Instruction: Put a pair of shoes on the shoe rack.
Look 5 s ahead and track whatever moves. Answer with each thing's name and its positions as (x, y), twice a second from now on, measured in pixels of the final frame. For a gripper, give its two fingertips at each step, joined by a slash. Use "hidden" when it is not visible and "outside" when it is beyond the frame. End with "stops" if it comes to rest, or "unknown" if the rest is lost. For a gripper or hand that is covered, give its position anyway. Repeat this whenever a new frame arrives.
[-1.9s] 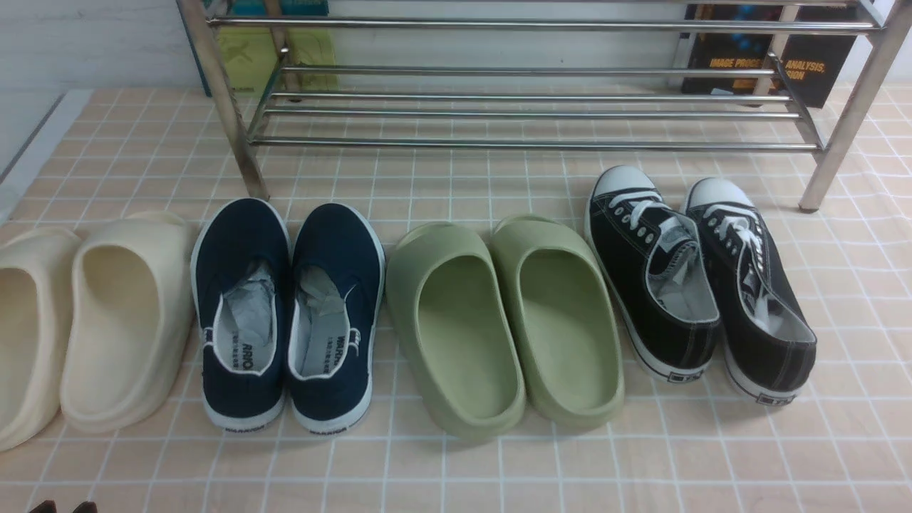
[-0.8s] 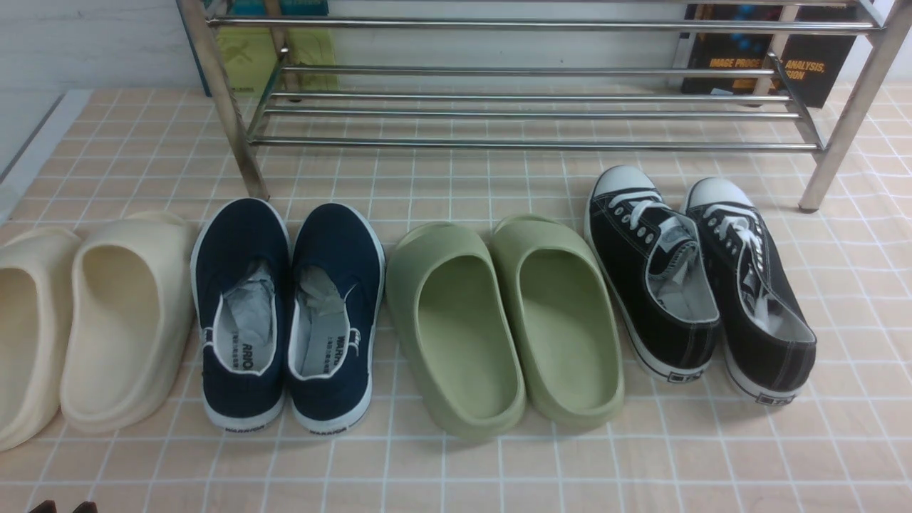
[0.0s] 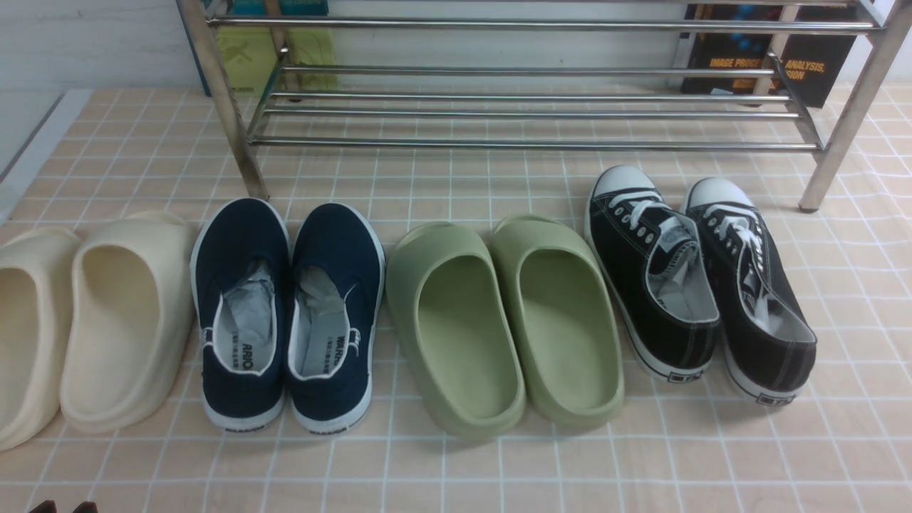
black canvas sneaker: (653, 274) (653, 274) (653, 274) (652, 274) (650, 275) (648, 276) (648, 276) (654, 275) (665, 192) (674, 98) (647, 95)
robot's right gripper: outside outside outside (862, 308)/(904, 307) (665, 289)/(698, 281) (636, 311)/(675, 301) (628, 292)/(673, 282) (623, 324)/(629, 323) (650, 221)/(651, 221) (642, 134)/(644, 133) (612, 128)/(618, 127)

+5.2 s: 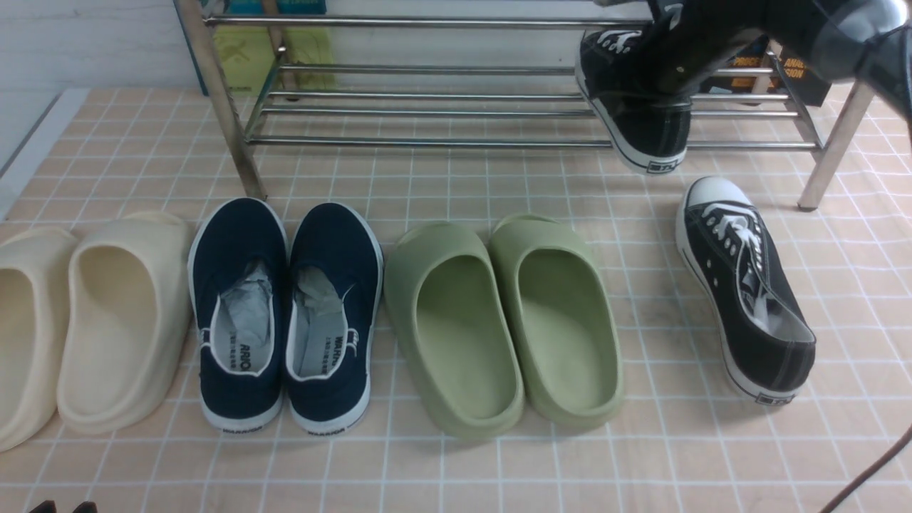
black canvas sneaker: (747, 289) (747, 289) (747, 289) (740, 224) (733, 158) (727, 93) (722, 91) stops
robot's right gripper: (606, 107)/(633, 101) (712, 67)/(774, 55) (705, 337)/(750, 326) (765, 314)/(773, 311) (766, 189)/(773, 186) (693, 109)/(699, 106) (679, 109)/(688, 107) (669, 102)/(710, 91) (689, 129)/(708, 122) (686, 110)/(725, 94) (759, 64)/(817, 53)

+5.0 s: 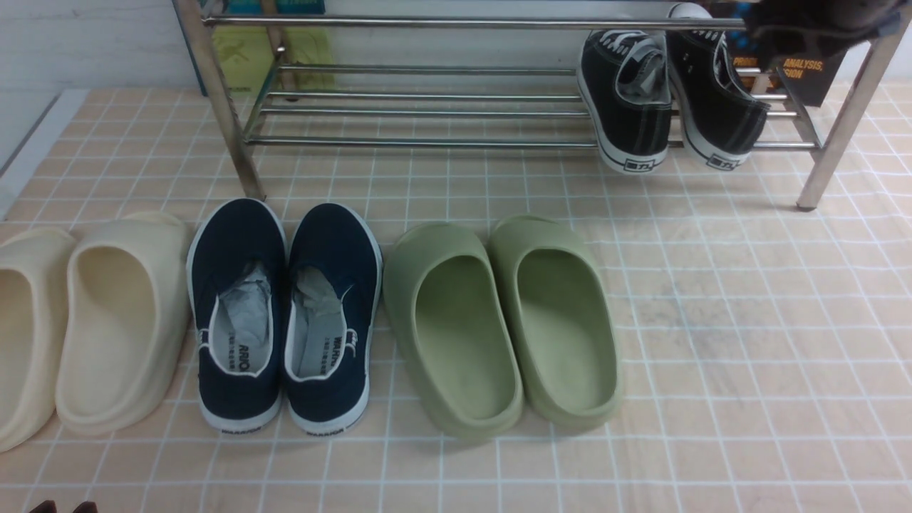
robot's right gripper: (759, 64)/(817, 53) (739, 104)/(777, 110) (749, 101)/(751, 101) (760, 87)/(763, 87) (717, 68)/(757, 63) (683, 133)/(683, 133) (656, 97)/(660, 96) (647, 59)/(686, 49) (592, 116)/(623, 108) (597, 92)/(606, 89) (604, 78)/(612, 75)

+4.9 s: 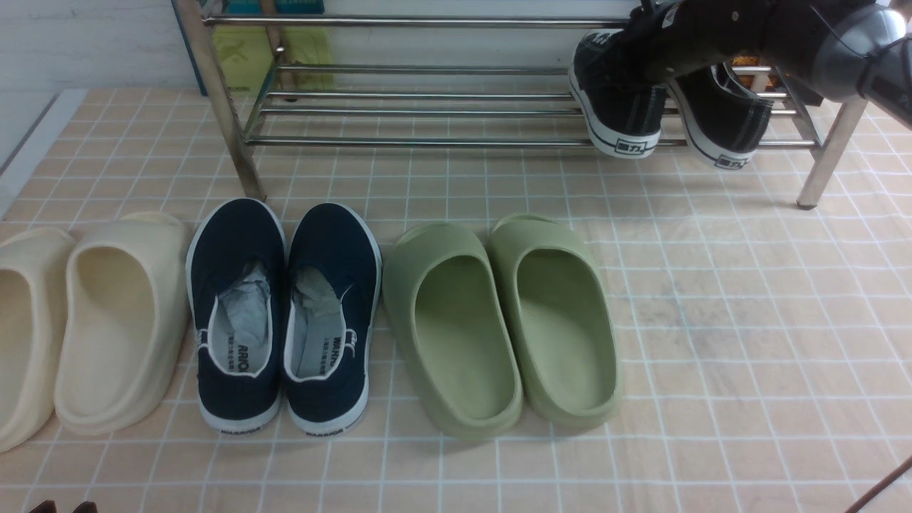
black canvas sneaker: (618, 87) (623, 93) (629, 100) (634, 107) (631, 112) (627, 117) (624, 120) (624, 117) stops
robot's right gripper: (604, 74)/(612, 71) (604, 49)/(612, 47) (612, 54)/(620, 52) (615, 90)/(622, 86) (621, 28)/(629, 25) (624, 89)/(632, 86) (604, 118)/(617, 117) (611, 93)/(614, 93) (610, 73)/(617, 72) (633, 33)/(661, 26) (735, 209)/(735, 209)

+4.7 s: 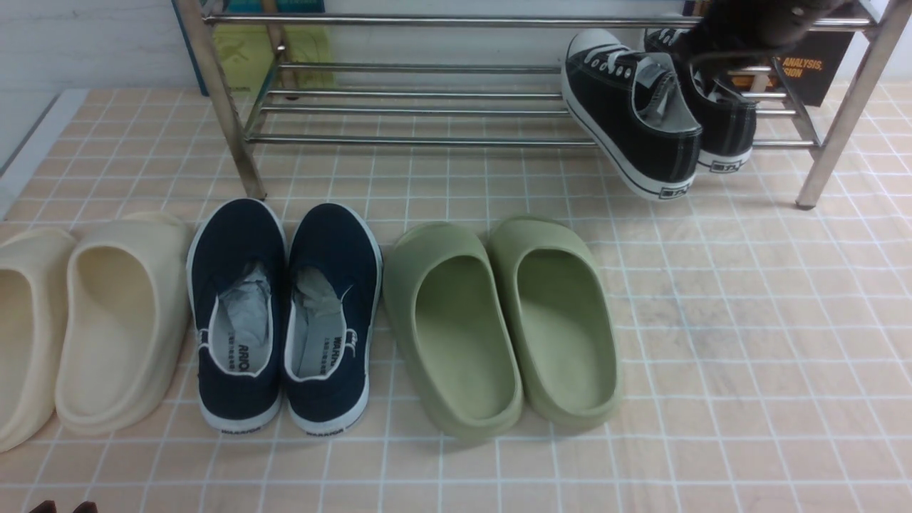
black canvas sneaker: (631, 114) (630, 114) (623, 105) (616, 95) stops
robot's right gripper: (700, 77)/(711, 72) (677, 221)/(677, 221) (629, 162)/(629, 161) (626, 195)/(628, 194) (858, 10)/(860, 8) outside outside outside outside stops

